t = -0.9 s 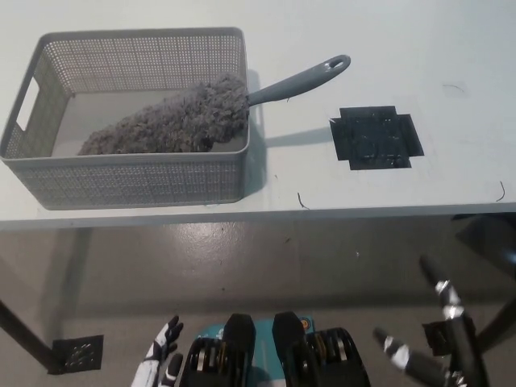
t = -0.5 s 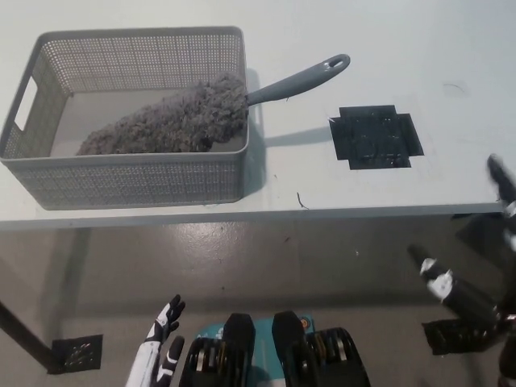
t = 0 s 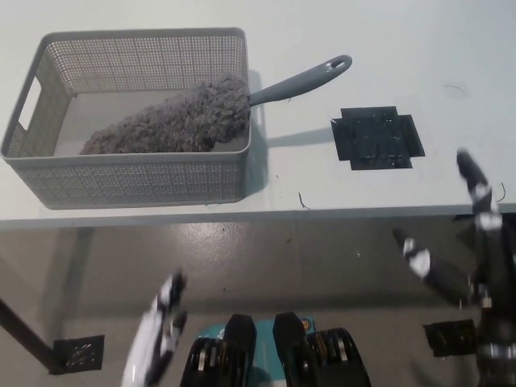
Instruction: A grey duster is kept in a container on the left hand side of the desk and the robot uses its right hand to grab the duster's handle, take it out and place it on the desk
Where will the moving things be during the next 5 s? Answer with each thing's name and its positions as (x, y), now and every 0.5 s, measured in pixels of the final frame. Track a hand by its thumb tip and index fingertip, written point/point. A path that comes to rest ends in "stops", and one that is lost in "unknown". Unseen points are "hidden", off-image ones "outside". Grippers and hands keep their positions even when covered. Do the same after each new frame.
grey fluffy duster: (198, 115) (198, 115) (198, 115) (198, 115) (198, 115) (198, 115) (197, 114) (191, 93) (226, 49) hidden hidden
left robot hand: (184, 312)/(178, 272) (177, 283)/(173, 239) (177, 287)/(173, 244) (178, 291)/(174, 248) (181, 294)/(178, 251) (189, 298)/(182, 253) (193, 299)/(185, 254) (193, 300)/(186, 256) (195, 303)/(188, 260) (197, 308)/(188, 265) (197, 316)/(188, 272)
right robot hand: (396, 231)/(461, 151) (399, 197)/(464, 121) (383, 158)/(426, 40) (270, 70)/(284, 0) (286, 91)/(253, 6) (281, 116)/(254, 43) (274, 121)/(252, 60) (288, 120)/(284, 89) (296, 123)/(286, 108) (308, 60)/(298, 39) (369, 21)/(366, 9)

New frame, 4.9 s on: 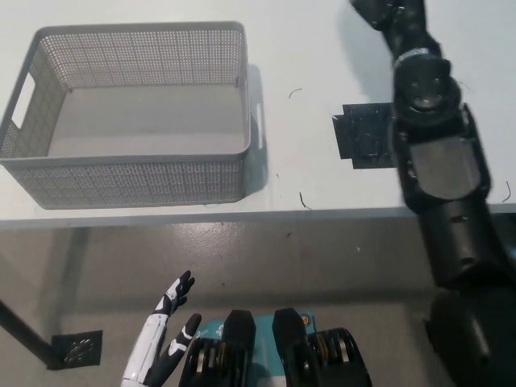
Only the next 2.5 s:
grey fluffy duster: hidden (404, 2) (386, 42) (368, 85) (360, 110) (361, 117)
left robot hand: (198, 314)/(189, 271) (190, 322)/(180, 277) (188, 322)/(177, 277) (191, 321)/(177, 276) (193, 321)/(178, 276) (194, 323)/(178, 280)
right robot hand: (357, 4)/(355, 0) (418, 87)/(411, 46) (452, 115)/(444, 65) (445, 128)/(434, 73) (441, 140)/(430, 82) (430, 141)/(431, 70)

